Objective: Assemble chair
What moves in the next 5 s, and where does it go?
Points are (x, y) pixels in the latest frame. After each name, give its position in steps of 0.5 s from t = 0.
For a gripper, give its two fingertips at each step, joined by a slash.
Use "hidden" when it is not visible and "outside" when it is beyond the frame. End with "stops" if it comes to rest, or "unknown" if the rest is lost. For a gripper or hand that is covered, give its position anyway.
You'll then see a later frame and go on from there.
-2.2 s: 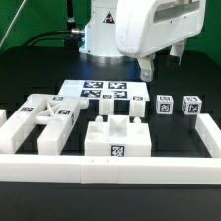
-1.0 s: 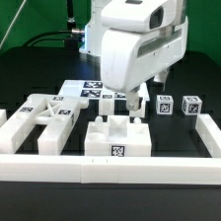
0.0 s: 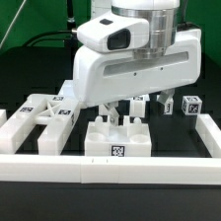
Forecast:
white chair seat: (118, 139) (118, 139) (118, 139) (118, 139) (116, 139) (122, 141) (139, 143) (160, 146) (173, 148) stops
gripper: (121, 123)/(155, 114) (123, 121)/(163, 116) (120, 132)/(161, 129) (123, 145)/(163, 141) (135, 144)/(151, 142) (142, 143)/(144, 143) (163, 143)/(165, 143) (184, 147)/(186, 147) (199, 150)/(201, 149) (198, 147)/(200, 147) (175, 126)/(211, 122)

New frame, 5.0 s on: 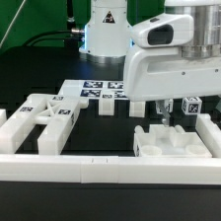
gripper: (175, 126)/(211, 122) (158, 116)/(199, 112) (129, 102)/(167, 101) (123, 103)/(161, 102) (118, 101)/(153, 100) (118, 97)/(153, 96) (118, 97)/(152, 97) (120, 105)/(153, 106) (119, 105)/(151, 106) (128, 106)/(143, 106) (134, 97)/(149, 96)

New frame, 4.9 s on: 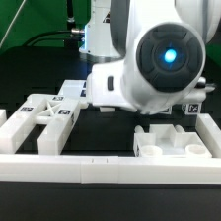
white chair leg: hidden hidden (146, 88) (152, 85) (161, 83) (175, 85) (185, 93) (198, 107) (200, 116) (200, 122) (205, 125)
gripper: (132, 100)/(147, 100) (138, 85)/(154, 84) (137, 84)/(154, 82) (139, 89)/(156, 88) (147, 77)/(166, 75) (157, 76)/(177, 75) (176, 79)/(196, 78) (187, 95)/(207, 94) (193, 105)/(212, 103) (191, 107)/(210, 106) (196, 113)/(215, 111)

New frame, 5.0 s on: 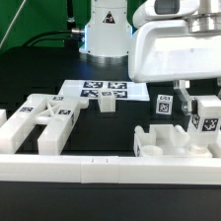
white chair leg: (205, 125) (203, 128) (202, 129) (200, 129) (200, 129) (200, 129) (200, 129) (201, 129) (202, 128) stops
gripper: (196, 113)/(215, 111) (193, 117)/(212, 115) (186, 118)/(219, 115) (173, 108)/(216, 105) (168, 99)/(213, 96) (171, 99)/(215, 94) (175, 107)/(218, 102) (182, 115)/outside (194, 114)/(213, 111) (194, 113)/(215, 113) (197, 111)/(218, 114)

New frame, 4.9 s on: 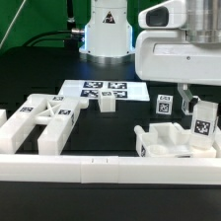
white chair seat: (174, 146) (176, 146) (179, 145) (181, 145) (181, 145) (181, 145) (181, 145) (181, 145) (182, 144) stops
white chair leg: (203, 128) (206, 128) (208, 129) (210, 129) stops
gripper: (197, 112)/(218, 114) (200, 111)/(219, 115) (206, 112)/(219, 117) (195, 111)/outside (189, 111)/outside (189, 114)/outside (189, 120)/outside (200, 118)/(219, 116) (202, 114)/outside (203, 114)/(219, 119) (210, 114)/(219, 120)

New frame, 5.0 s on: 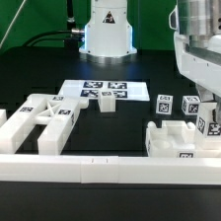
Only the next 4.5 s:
gripper: (210, 114)/(219, 120) (198, 111)/outside (189, 111)/outside (190, 112)/outside (196, 114)/outside (203, 114)/outside (203, 112)/outside (204, 112)/outside (206, 110)/outside (197, 108)/outside

